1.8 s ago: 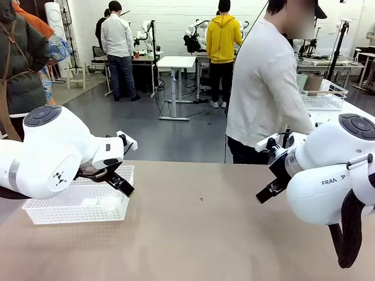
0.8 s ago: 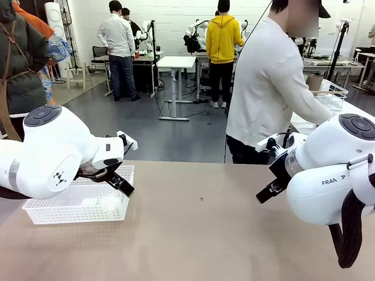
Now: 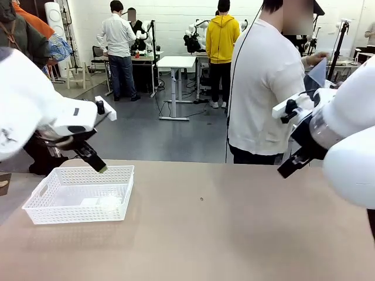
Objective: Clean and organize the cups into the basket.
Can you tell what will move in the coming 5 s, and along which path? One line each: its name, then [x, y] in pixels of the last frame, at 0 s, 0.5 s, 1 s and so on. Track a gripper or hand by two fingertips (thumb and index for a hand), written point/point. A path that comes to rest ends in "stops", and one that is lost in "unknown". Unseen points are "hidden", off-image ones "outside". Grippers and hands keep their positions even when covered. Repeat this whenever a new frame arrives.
green cup: hidden hidden hidden hidden hidden hidden [334, 81] [336, 85] [335, 87] [334, 87] [328, 88]
blue towel: [317, 76] [320, 74] [322, 73] [325, 71] [329, 69] [329, 81] [331, 91] [332, 96] [332, 98] [335, 100] [329, 102]
hand on the left: [336, 85]/[342, 83] [331, 82]/[337, 80] [325, 79]/[332, 76] [322, 74]/[329, 71] [327, 63]/[336, 61] [327, 80]/[337, 80] [329, 89]/[338, 90] [329, 92]/[338, 95] [328, 92]/[337, 96] [333, 91]/[342, 93] [330, 93]/[339, 97]
hand on the right: [323, 60]/[329, 56] outside outside outside outside [321, 69]/[328, 65] [324, 79]/[333, 74] [325, 82]/[336, 77] [326, 83]/[336, 78] [324, 82]/[335, 75] [322, 85]/[332, 79]
robot's left gripper: [106, 171]/[89, 153] [81, 163]/[66, 143] [92, 164]/[79, 147] [59, 138]/[68, 143] [5, 116]/[16, 143] outside outside stops
robot's right gripper: [303, 158]/[279, 174] [320, 150]/[294, 172] [315, 153]/[289, 170] [335, 150]/[326, 142] outside outside outside outside stops

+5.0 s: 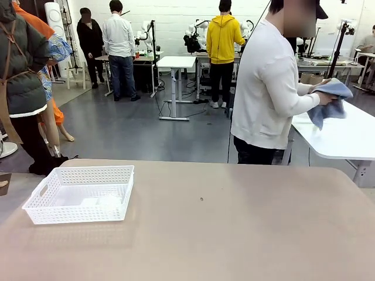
green cup: [328, 88] hidden hidden hidden hidden [337, 80] [332, 87] [322, 113] [310, 154] [298, 195] [296, 203]
blue towel: [329, 102] [326, 96] [321, 93] [320, 91] [326, 88] [332, 105] [338, 124] [341, 130] stops
hand on the left: [330, 93]/[339, 97] [321, 85]/[329, 87] [314, 81]/[320, 81] [313, 81]/[319, 80] [315, 80]/[322, 79] [324, 93]/[331, 96] [338, 109]/[345, 114] [329, 135]/[333, 143] [307, 169]/[307, 181] [286, 203]/[281, 218] [311, 151]/[313, 160]
hand on the right: [322, 85]/[332, 79] [321, 80]/[330, 78] [319, 77]/[326, 77] [316, 77]/[323, 78] outside [326, 81]/[334, 72] [320, 91]/[329, 79] [314, 102]/[324, 95] [311, 115]/[324, 116] [308, 129]/[324, 138] [310, 122]/[321, 126]

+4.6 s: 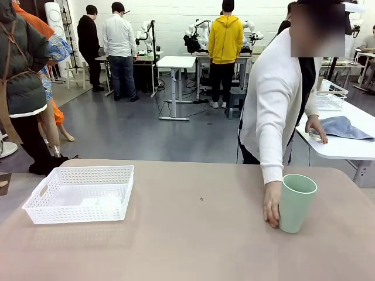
blue towel: [341, 128] [341, 128] [332, 126] [330, 100] [333, 80] [334, 91] [332, 96] [328, 92] [326, 90] [326, 96] [325, 97]
hand on the left: [281, 210]/[275, 226] [318, 136]/[323, 143] [321, 118]/[326, 123] [323, 107]/[328, 110] [326, 96]/[334, 98] [326, 94]/[334, 97] [324, 93]/[331, 95] [322, 87]/[329, 85] [322, 82]/[329, 79] [322, 86]/[329, 87] [323, 88]/[330, 89]
hand on the right: [307, 132]/[324, 143] [310, 120]/[321, 121] [308, 110]/[314, 108] [312, 92]/[320, 89] [318, 77]/[327, 74] [315, 79]/[322, 76] [312, 78]/[319, 75] [312, 76]/[320, 73] [315, 77]/[322, 75] [318, 79]/[325, 77] [318, 81]/[327, 79]
robot's left gripper: outside outside [0, 149]/outside [19, 163]/outside [19, 162]/outside [21, 164]/outside [36, 172]/[5, 165] [39, 171]/[8, 165] [38, 170]/[7, 164] [35, 168]/[2, 163] [36, 169]/[3, 163]
robot's right gripper: outside outside outside outside outside outside [353, 217]/[370, 238] [333, 220]/[348, 242] [323, 203]/[331, 222] [315, 204]/[323, 222] [316, 203]/[324, 222]

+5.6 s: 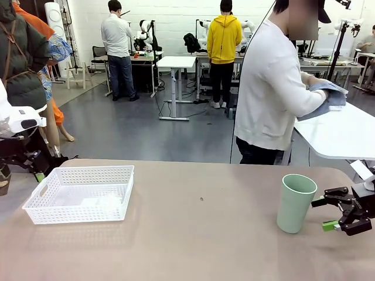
green cup: [296, 203] [296, 203] [295, 203] [291, 203] [289, 203] [287, 203] [284, 202] [281, 202] [282, 202] stops
brown cup: hidden [327, 73] hidden hidden hidden hidden [337, 80] [338, 85] [337, 82] [336, 79] hidden
blue towel: [324, 100] [333, 85] [333, 78] [339, 88] [336, 89] [334, 89] [333, 90] [335, 97] [329, 93] [322, 90] [330, 88]
hand on the left: [324, 90]/[330, 91] [322, 86]/[331, 86] [323, 83]/[333, 81] [326, 85]/[336, 85] [327, 86]/[337, 86] [327, 87]/[338, 87] [329, 88]/[339, 88] [332, 90]/[341, 92] [326, 91]/[334, 92] [319, 92]/[327, 91] [322, 89]/[331, 90]
hand on the right: [319, 84]/[329, 81] [316, 74]/[325, 68] [316, 76]/[323, 68] [325, 75]/[335, 68] [328, 75]/[338, 68] [330, 76]/[342, 69] [332, 77]/[344, 70] [329, 83]/[340, 77] [326, 82]/[337, 75] [323, 81]/[334, 74] outside
robot's left gripper: [39, 179]/[9, 175] [51, 187]/[22, 185] [53, 192]/[25, 189] [54, 195]/[26, 190] [53, 192]/[25, 186] [50, 193]/[23, 187] [50, 200]/[23, 195] [49, 201]/[27, 197] [41, 200]/[37, 200] stops
robot's right gripper: [311, 205]/[320, 225] [307, 209]/[317, 230] [302, 210]/[313, 232] [293, 205]/[304, 226] [281, 201]/[290, 220] [273, 204]/[283, 223] [270, 206]/[280, 224] [265, 207]/[272, 221] [266, 208]/[272, 220] [267, 212]/[269, 216] [268, 212]/[270, 216]

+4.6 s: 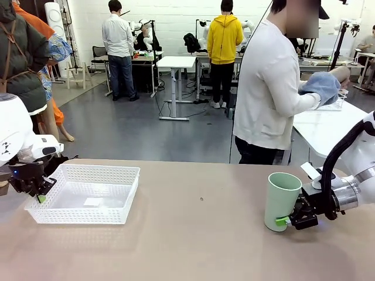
white plastic basket: [86, 194] [89, 198] [102, 201] [125, 199] [153, 196] [173, 200] [175, 205] stops
green cup: [282, 201] [286, 200] [304, 187] [327, 169] [337, 163] [340, 161] [340, 161] [339, 161] [286, 148] [216, 157] [200, 171]
brown cup: [336, 78] hidden hidden [328, 93] [326, 99] [331, 104] [330, 103] [333, 102] hidden hidden hidden
blue towel: [321, 90] [330, 88] [329, 95] [326, 108] [321, 108] [326, 111] [333, 113] [332, 112] [332, 108] hidden [334, 117]
hand on the left: [318, 92]/[325, 91] [321, 89]/[331, 90] [321, 93]/[330, 96] [322, 102]/[330, 106] [321, 102]/[328, 108] [327, 107]/[333, 114] [334, 106]/[341, 112] [334, 107]/[340, 113] [334, 106]/[340, 113] outside [333, 107]/[339, 112]
hand on the right: [322, 81]/[333, 73] outside outside [319, 91]/[329, 86] [317, 93]/[326, 91] [326, 96]/[339, 95] [326, 97]/[337, 96] [326, 96]/[340, 94] [327, 93]/[336, 90] outside outside
robot's left gripper: [42, 200]/[38, 200] [41, 200]/[39, 200] [53, 205]/[51, 204] [76, 205]/[74, 205] [109, 201]/[107, 201] [128, 205]/[126, 205] stops
robot's right gripper: [266, 206]/[274, 221] [268, 206]/[275, 221] [282, 197]/[289, 212] [309, 168]/[317, 184] [314, 171]/[324, 184] [315, 171]/[324, 184] [315, 171]/[324, 184] [315, 171]/[324, 184] [274, 153]/[275, 167] [224, 167]/[220, 182] [208, 176]/[205, 191]

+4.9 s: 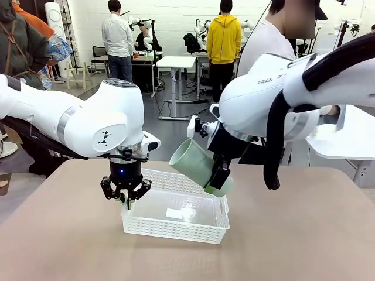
green cup: [200, 168] [199, 183] [197, 197] [195, 210] [195, 212] stops
brown cup: hidden hidden hidden hidden hidden hidden [333, 91] [332, 96] [327, 95] [328, 96] [319, 141]
blue towel: [334, 117] hidden hidden hidden hidden [329, 112] [332, 104] [334, 116] [335, 133] [338, 129] [337, 129]
hand on the left: [333, 107]/[339, 112] outside outside outside outside outside [327, 99]/[337, 102] [329, 110]/[338, 115] [333, 130]/[342, 136] [330, 124]/[340, 129] [314, 151]/[320, 166]
hand on the right: outside outside outside outside outside outside [320, 92]/[333, 85] [319, 94]/[331, 87] [317, 95]/[326, 85] [318, 96]/[327, 85] [316, 115]/[329, 111]
robot's right gripper: [211, 175]/[207, 191] [205, 186]/[204, 201] [204, 204]/[203, 220] [203, 205]/[202, 224] [201, 188]/[200, 207] [260, 132]/[265, 151] [336, 143]/[351, 164] [360, 162]/[374, 179] stops

